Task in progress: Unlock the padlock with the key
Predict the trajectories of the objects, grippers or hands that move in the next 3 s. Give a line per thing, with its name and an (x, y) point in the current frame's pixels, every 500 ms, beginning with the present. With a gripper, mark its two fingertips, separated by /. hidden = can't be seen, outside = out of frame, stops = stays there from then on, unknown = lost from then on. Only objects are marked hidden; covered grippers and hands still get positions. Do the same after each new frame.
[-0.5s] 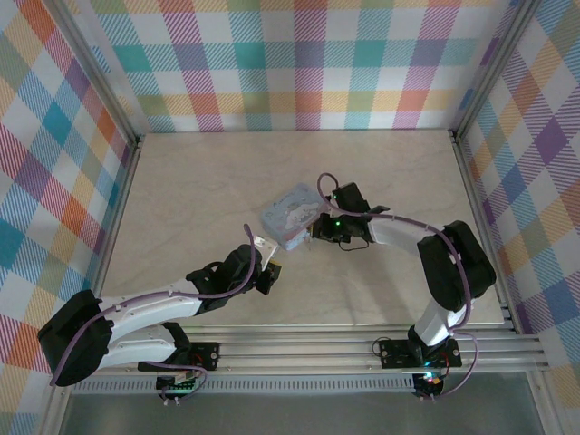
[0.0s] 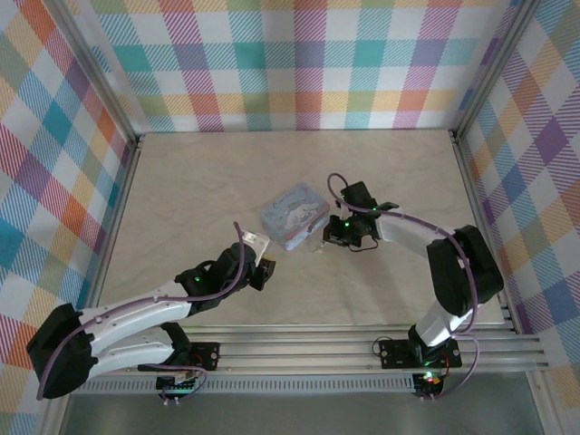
small teal padlock with key: (325, 239) (344, 236) (362, 232) stops
robot's left gripper: (263, 256)/(271, 260) (235, 235)/(267, 246) (234, 230)/(267, 239) (201, 197)/(236, 200) (176, 220)/(208, 218) (187, 221)/(217, 219) (188, 218)/(218, 217)
robot's right gripper: (326, 238)/(327, 239) (361, 227)/(363, 227) (359, 222)/(374, 224) (366, 208)/(397, 208) (376, 220)/(408, 220) (382, 213)/(413, 213) (387, 207)/(418, 208)

